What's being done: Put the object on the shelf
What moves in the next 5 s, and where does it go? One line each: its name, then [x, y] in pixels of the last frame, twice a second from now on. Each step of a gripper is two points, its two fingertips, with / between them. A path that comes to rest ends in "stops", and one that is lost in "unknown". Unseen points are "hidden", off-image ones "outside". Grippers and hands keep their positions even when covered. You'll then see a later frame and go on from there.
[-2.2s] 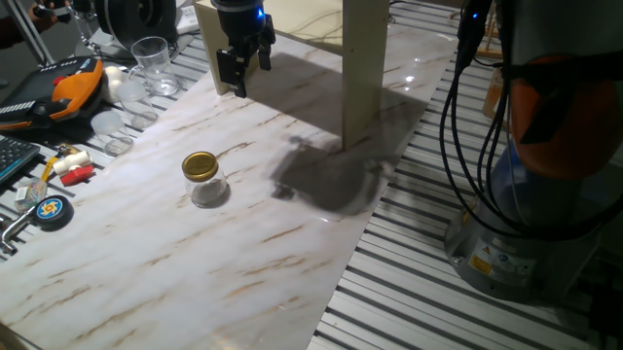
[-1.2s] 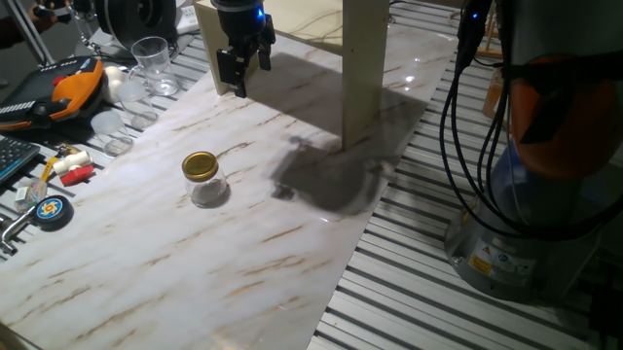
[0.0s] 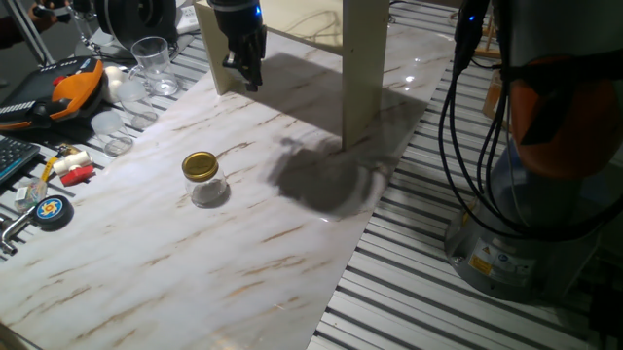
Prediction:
gripper: [251, 89]/[255, 83] [252, 87]/[252, 87] [245, 97]/[245, 97] [238, 109]/[238, 109] [234, 117]/[234, 117] [228, 125]/[228, 125] [229, 125]/[229, 125] [229, 125]/[229, 125] [219, 130]/[219, 130] [210, 139]/[210, 139] [202, 148]/[203, 146]

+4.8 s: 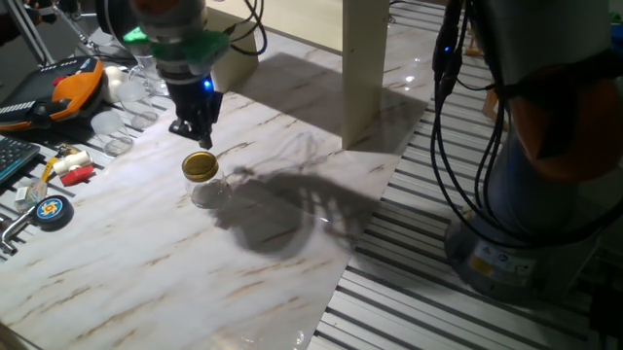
gripper: [205, 144]/[205, 144] [200, 154]/[205, 149] [192, 159]/[210, 142] [185, 160]/[212, 133] [184, 163]/[210, 136] [185, 168]/[208, 138] [186, 170]/[209, 141] [187, 172]/[210, 143] stops

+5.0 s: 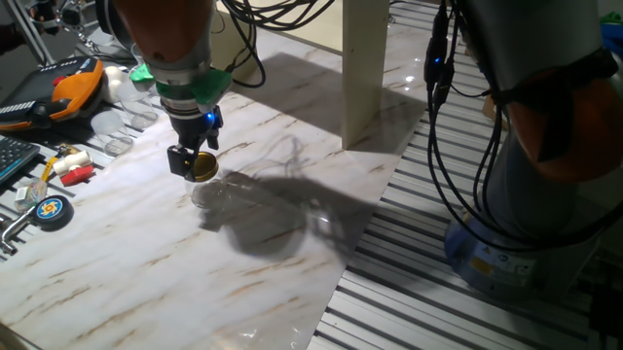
glass jar with gold lid: [204, 180] [204, 180] [204, 180] [204, 180] [204, 180] [205, 179] [204, 175] [205, 158] [209, 138] [216, 123] [218, 121]
gripper: [189, 176]/[211, 147] [188, 176]/[211, 147] [188, 176]/[211, 147] [188, 178]/[211, 149] [189, 179]/[211, 151] [192, 178]/[209, 156] [191, 175]/[209, 153] [191, 163]/[210, 141] [197, 137]/[214, 115] [205, 119]/[223, 98] [204, 117]/[225, 98]

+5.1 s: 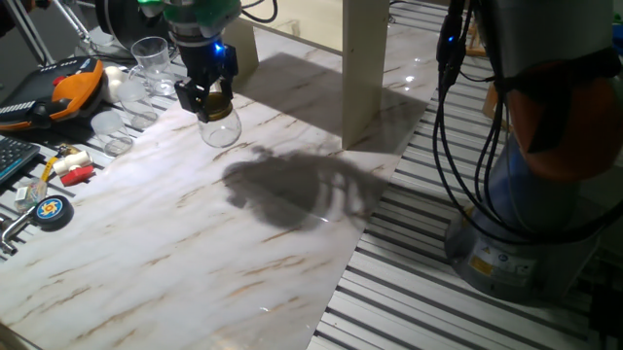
glass jar with gold lid: [218, 121] [218, 121] [223, 105] [230, 80] [238, 55] [246, 42] [254, 33] [257, 30] [257, 29] [258, 23] [261, 12]
gripper: [204, 117]/[225, 98] [204, 117]/[226, 98] [206, 105]/[227, 85] [217, 71]/[237, 52] [227, 44]/[246, 26] [235, 35]/[254, 16] [243, 23]/[262, 5] [245, 20]/[265, 3] [243, 20]/[265, 4] [244, 20]/[265, 4] [249, 3]/outside

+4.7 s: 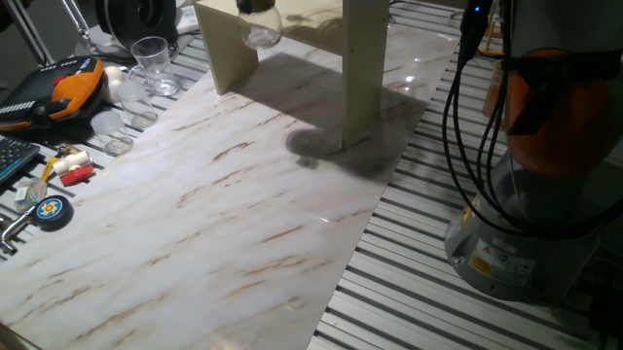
glass jar with gold lid: [259, 19] [263, 7] [264, 5] [265, 3] [268, 2] [273, 2] [279, 2] stops
gripper: [246, 13]/outside outside outside outside outside outside outside stops

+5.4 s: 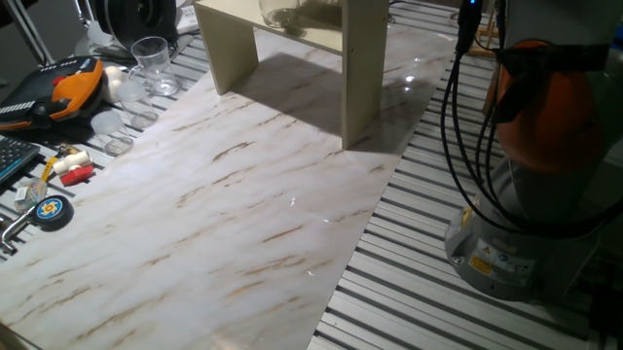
glass jar with gold lid: [278, 3] [278, 4] [278, 4] [278, 4] [278, 4] [278, 4] [278, 4] [278, 4] [277, 5] [288, 4] [294, 1]

